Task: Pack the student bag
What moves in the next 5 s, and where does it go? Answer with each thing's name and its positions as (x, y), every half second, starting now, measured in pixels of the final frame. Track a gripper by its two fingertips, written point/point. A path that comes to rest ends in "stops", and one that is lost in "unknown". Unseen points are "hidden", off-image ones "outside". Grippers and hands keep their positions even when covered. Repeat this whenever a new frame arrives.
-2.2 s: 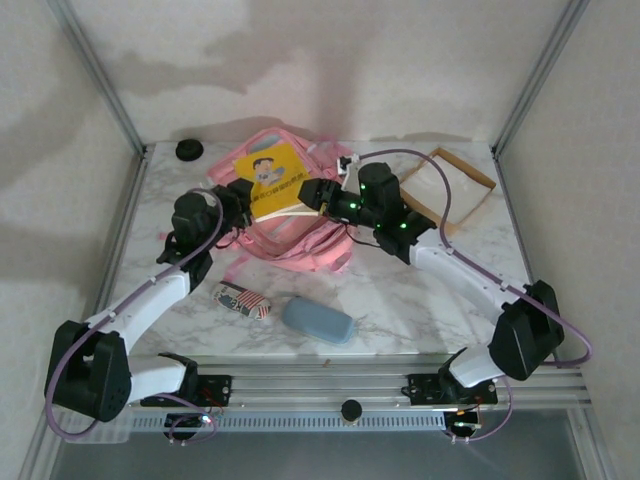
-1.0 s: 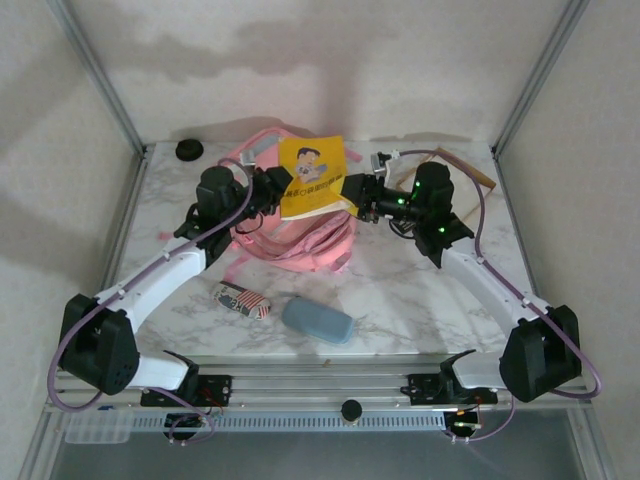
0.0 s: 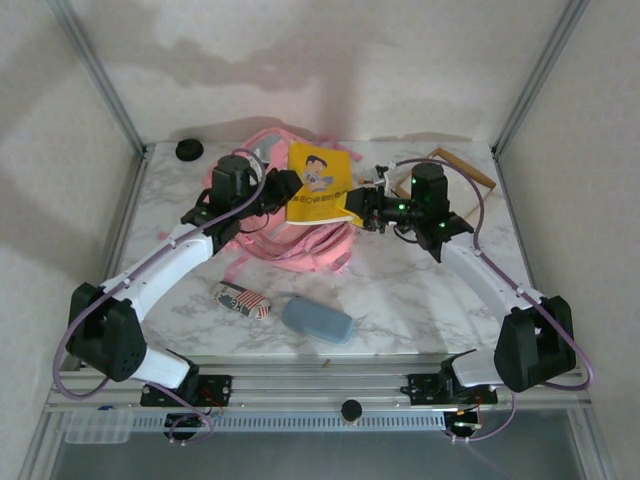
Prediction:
yellow book: (321, 186) (350, 194) (380, 202) (401, 208) (394, 208) (386, 207) (364, 207) (323, 208) (282, 208) (276, 210) hidden
robot's left gripper: (302, 183)/(304, 181) (311, 188)/(318, 184) (310, 207)/(329, 212) (308, 205)/(329, 218) (314, 206)/(325, 214) (313, 196)/(313, 196) (280, 158)/(280, 158) (281, 160)/(281, 160) stops
robot's right gripper: (336, 205)/(339, 212) (354, 210)/(355, 211) (407, 221)/(408, 223) (408, 224)/(409, 226) (407, 226)/(408, 228) (407, 226)/(408, 228) (352, 231)/(353, 232) (294, 217)/(295, 218) (292, 203)/(304, 213) (279, 234)/(289, 239) (279, 214)/(284, 216)

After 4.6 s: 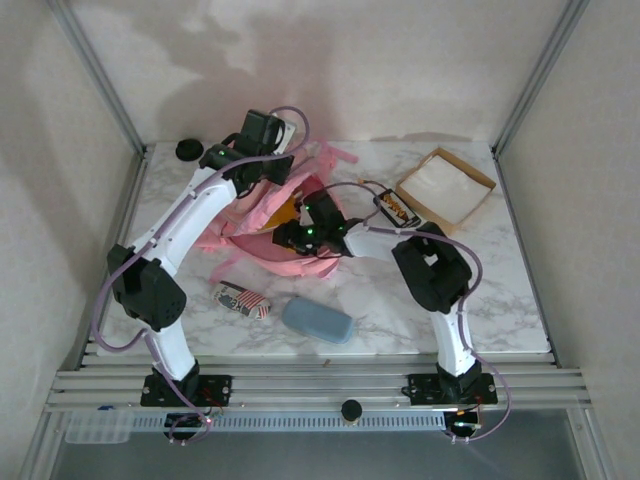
pink backpack: (275, 206) (275, 206) (275, 206) (280, 203) (289, 203) (292, 200) stops
robot's left gripper: (279, 160)/(279, 160) (282, 164)/(282, 164) (289, 164)/(289, 164) (322, 174)/(322, 174) (312, 179)/(333, 177) (234, 209)/(252, 198) (229, 239)/(242, 223) (239, 250)/(248, 233) stops
robot's right gripper: (274, 241)/(282, 245) (286, 201)/(291, 204) (301, 209)/(308, 212) (342, 224)/(354, 231) (343, 251)/(360, 260) (332, 257)/(345, 265) (347, 231)/(359, 238) (283, 257)/(296, 257) (269, 260)/(283, 258) (271, 256)/(284, 253) (277, 253)/(281, 251)

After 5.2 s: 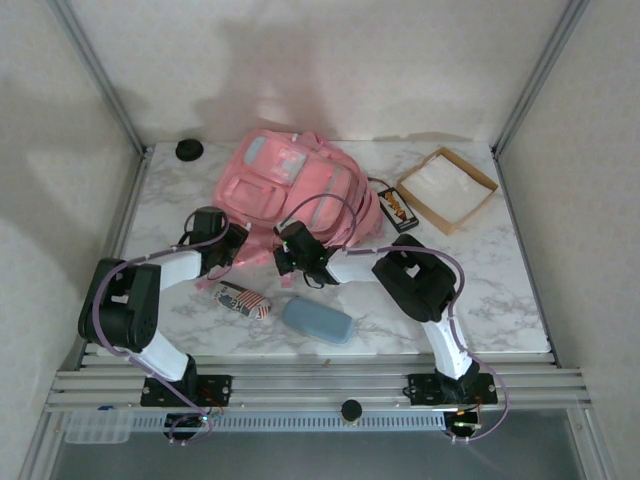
pink backpack: (293, 195) (295, 197) (295, 199) (292, 197) (281, 191) (276, 189) (273, 190) (262, 189) (251, 188) stops
robot's left gripper: (235, 249)/(243, 235) (236, 246)/(244, 231) (261, 249)/(264, 240) (251, 238)/(251, 238) (225, 220)/(230, 208) (274, 250)/(277, 236) (284, 247)/(284, 243) (250, 237)/(250, 237) (204, 224)/(204, 224) (202, 230)/(209, 211) (233, 247)/(239, 228)
robot's right gripper: (279, 254)/(280, 253) (284, 256)/(284, 256) (282, 254)/(282, 254) (293, 259)/(293, 259) (312, 251)/(312, 251) (299, 253)/(299, 253) (300, 254)/(300, 254) (328, 235)/(328, 235) (335, 234)/(335, 234) (318, 237)/(320, 237) (273, 239)/(282, 233)

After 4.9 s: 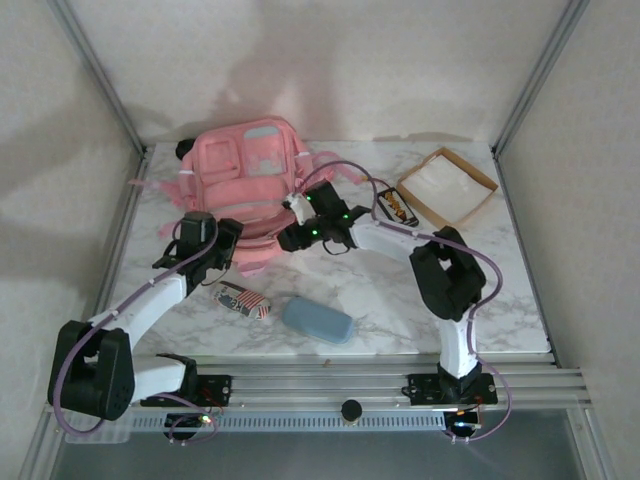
robot's left gripper: (233, 248)/(239, 228) (233, 249)/(240, 229) (234, 250)/(240, 231) (234, 250)/(241, 231) (240, 243)/(245, 226) (252, 243)/(254, 232) (259, 241)/(259, 241) (243, 237)/(243, 237) (192, 241)/(192, 241) (251, 257)/(257, 230) (272, 269)/(273, 238)
robot's right gripper: (280, 242)/(290, 236) (270, 243)/(280, 236) (274, 244)/(281, 239) (279, 242)/(279, 242) (276, 238)/(276, 238) (277, 240)/(277, 240) (280, 242)/(280, 242) (295, 228)/(295, 228) (312, 215)/(312, 215) (300, 219)/(300, 219) (297, 222)/(297, 222)

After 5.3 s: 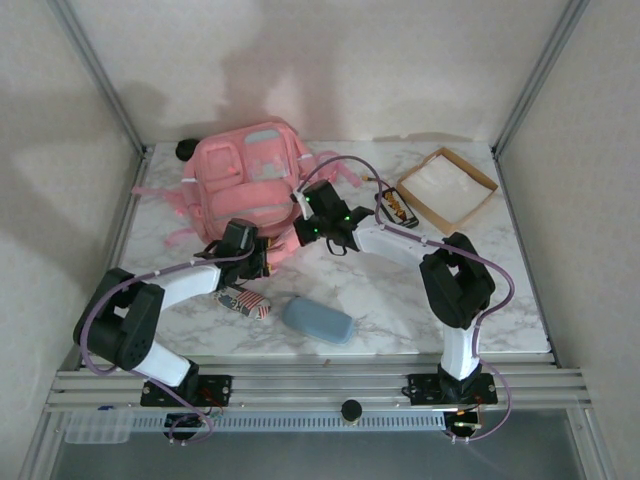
pink backpack: (251, 193) (244, 193) (242, 194) (240, 196) (238, 197) (239, 197) (242, 196) (261, 198) (278, 202) stops
robot's left gripper: (268, 262)/(267, 245) (239, 252)/(240, 249) (222, 258)/(223, 255) (221, 259)/(222, 256) (219, 259)/(220, 255) (221, 260)/(223, 257) (227, 256)/(228, 253) (228, 249)/(230, 246) (209, 239)/(224, 226) (278, 232)/(295, 224) (308, 228)/(324, 226)
robot's right gripper: (299, 226)/(299, 226) (301, 225)/(301, 225) (310, 213)/(310, 213) (310, 200)/(311, 200) (286, 179)/(306, 181) (281, 181)/(297, 182) (283, 179)/(283, 179) (310, 183)/(310, 183) (324, 196)/(324, 196) (321, 196)/(321, 196) (316, 196)/(316, 196)

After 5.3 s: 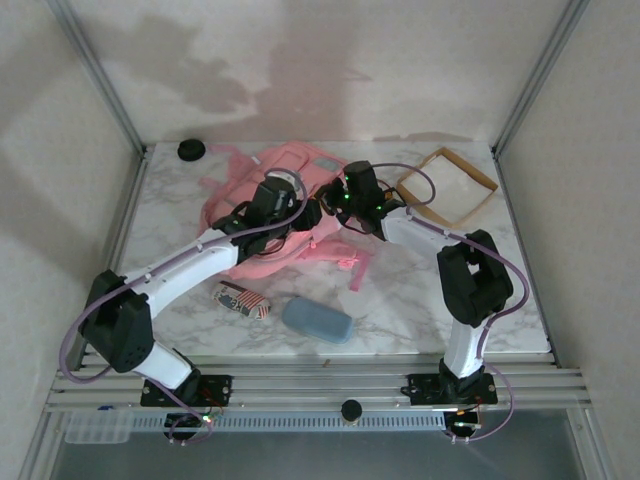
robot's left gripper: (303, 210)/(317, 208) (304, 217)/(316, 216) (305, 214)/(313, 214) (300, 212)/(305, 212) (298, 211)/(310, 210) (307, 216)/(319, 215) (307, 215)/(315, 213) (306, 211)/(309, 211) (298, 213)/(299, 213) (301, 213)/(301, 213) (305, 210)/(305, 210)

